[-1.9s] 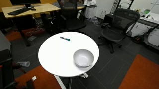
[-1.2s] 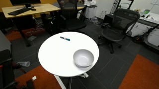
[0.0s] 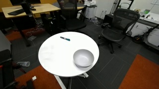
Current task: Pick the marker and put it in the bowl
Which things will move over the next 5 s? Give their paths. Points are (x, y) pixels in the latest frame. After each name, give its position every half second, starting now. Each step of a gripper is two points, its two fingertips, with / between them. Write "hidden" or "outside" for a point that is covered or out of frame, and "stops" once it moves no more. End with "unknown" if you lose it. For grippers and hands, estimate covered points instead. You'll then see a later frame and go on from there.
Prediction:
gripper: (33, 19)/(32, 14) (43, 18)/(44, 13) (50, 21)/(53, 16) (56, 24)/(60, 19) (59, 28)/(62, 24) (59, 32)/(63, 27) (61, 35)/(64, 31) (63, 37)/(66, 33) (64, 39)/(67, 35) (64, 40)/(67, 36) (66, 40)/(67, 38)

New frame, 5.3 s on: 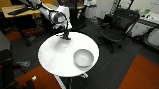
green marker: (66, 38) (66, 35) (67, 30) (68, 24) (67, 23) (69, 29) (71, 39) (76, 46) (80, 51) (83, 54) (83, 60)
gripper: (67, 39)/(67, 38) (67, 37)/(68, 36) (68, 29)/(69, 28) (69, 25)/(70, 24) (69, 24)/(70, 23) (72, 30)/(72, 28) (74, 40)/(74, 39) (78, 49)/(78, 47) (83, 53)/(83, 51) (87, 54)/(86, 53) (89, 56)/(88, 51)

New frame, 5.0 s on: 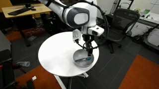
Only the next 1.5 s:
gripper: (89, 56)/(88, 51) (90, 48)/(87, 42) (86, 35)/(83, 29) (77, 26)/(75, 21)

